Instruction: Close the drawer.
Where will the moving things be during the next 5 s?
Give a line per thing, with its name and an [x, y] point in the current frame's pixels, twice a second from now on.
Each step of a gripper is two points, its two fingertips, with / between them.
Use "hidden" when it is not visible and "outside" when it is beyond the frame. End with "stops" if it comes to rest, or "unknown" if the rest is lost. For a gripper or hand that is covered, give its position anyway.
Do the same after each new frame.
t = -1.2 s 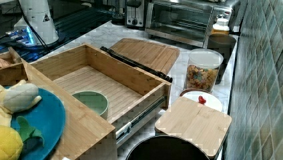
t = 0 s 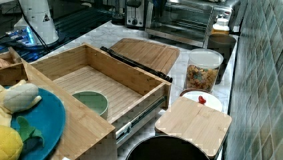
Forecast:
wooden drawer with black handle: [100, 88] [100, 88] [100, 88] [100, 88] [100, 88] [97, 89] [92, 91] [73, 103] [54, 114] [39, 123] [38, 124]
green bowl: [88, 106] [88, 106] [88, 106] [88, 106] [88, 106] [85, 108] [80, 111] hidden hidden hidden hidden
black robot gripper: [161, 19]/[158, 18] [162, 36]/[160, 35] [161, 50]/[158, 49] [155, 59]/[152, 58] [154, 63]/[151, 62] [150, 68]/[147, 67] [142, 73]/[139, 72] [125, 84]/[122, 82] [109, 95]/[105, 93] [95, 103]/[92, 101] [95, 104]/[91, 102]

